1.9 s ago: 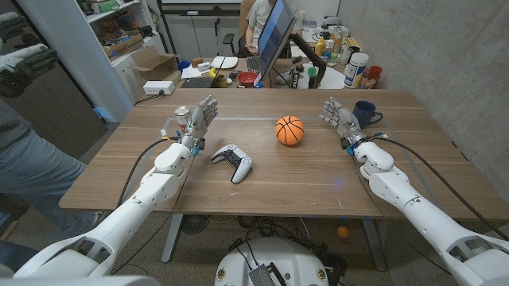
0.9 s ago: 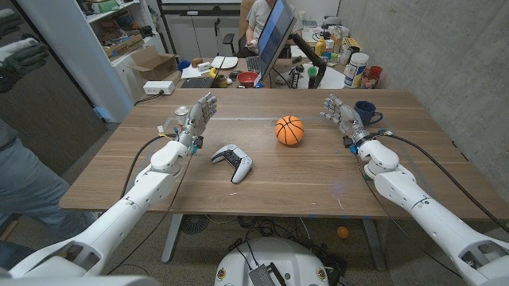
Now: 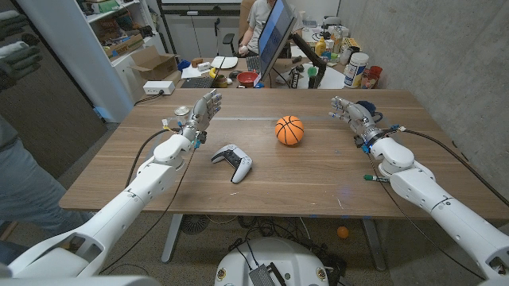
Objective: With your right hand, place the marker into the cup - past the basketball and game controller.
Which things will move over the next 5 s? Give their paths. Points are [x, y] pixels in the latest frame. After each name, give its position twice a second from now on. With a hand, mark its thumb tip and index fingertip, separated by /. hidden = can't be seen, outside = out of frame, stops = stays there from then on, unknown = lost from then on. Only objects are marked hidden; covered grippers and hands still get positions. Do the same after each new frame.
right robot hand: [329, 114]/[335, 98] [337, 116]/[339, 103] [345, 121]/[346, 108] [352, 121]/[353, 110] [359, 121]/[361, 112] [366, 123]/[366, 114] [371, 127]/[368, 118] [377, 132]/[371, 122] [381, 138]/[376, 128] [384, 145]/[381, 135] [390, 152]/[385, 142]

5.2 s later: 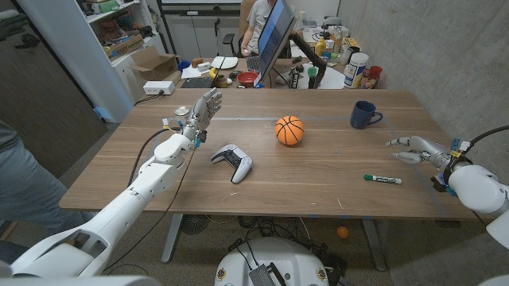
right robot hand: [393, 155]/[387, 145] [398, 164]/[392, 153] [396, 168]/[392, 156] [394, 172]/[392, 160] [393, 176]/[391, 164] [384, 178]/[388, 166] [380, 180]/[386, 170] [379, 181]/[384, 174] stops

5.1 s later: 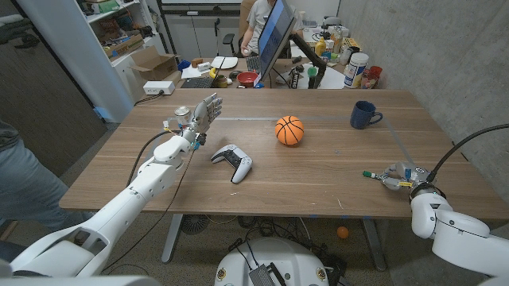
green-capped marker: [381, 178] [381, 176] [381, 176] [383, 171] [385, 162] [387, 152] [388, 144] [388, 138] [386, 130] [383, 122] [381, 115]
right robot hand: [380, 180]/[382, 175] [380, 179]/[382, 173] [380, 178]/[382, 173] [382, 173]/[385, 168] [385, 164]/[388, 159] [387, 154]/[390, 149] [389, 147]/[391, 141] [389, 141]/[391, 135] [387, 133]/[389, 127] [385, 126]/[387, 119] [383, 118]/[385, 112]

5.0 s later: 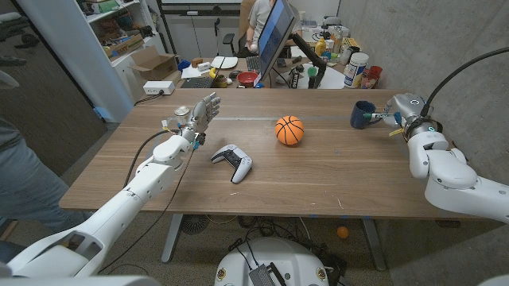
green-capped marker: [381, 115] [379, 109] [377, 103] [373, 97] [369, 93] [369, 91] [372, 90] [373, 93] [375, 96] [374, 99] [373, 102]
left robot hand: [220, 98]/[215, 93] [218, 98]/[213, 93] [216, 98]/[212, 92] [214, 99]/[210, 93] [212, 99]/[208, 93] [210, 99]/[206, 93] [208, 98]/[204, 93] stops
right robot hand: [383, 118]/[385, 112] [382, 112]/[383, 106] [380, 106]/[382, 100] [377, 99]/[378, 93] [373, 95]/[373, 88] [373, 93]/[372, 87] [375, 91]/[374, 85] [377, 93]/[375, 88] [379, 96]/[376, 91] stops

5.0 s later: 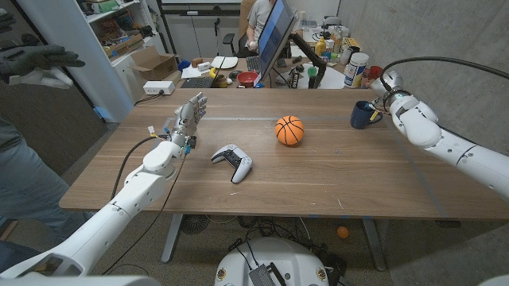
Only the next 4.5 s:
green-capped marker: [373, 102] [371, 104] [368, 106] [367, 106] [367, 106] [366, 107] stops
right robot hand: [378, 99]/[375, 94] [376, 101]/[373, 95] [374, 101]/[370, 96] [372, 101]/[368, 96] [372, 102]/[367, 96] [372, 101]/[366, 94] [372, 101]/[364, 92] [372, 99]/[362, 89] [372, 96]/[362, 84] [371, 94]/[361, 80]

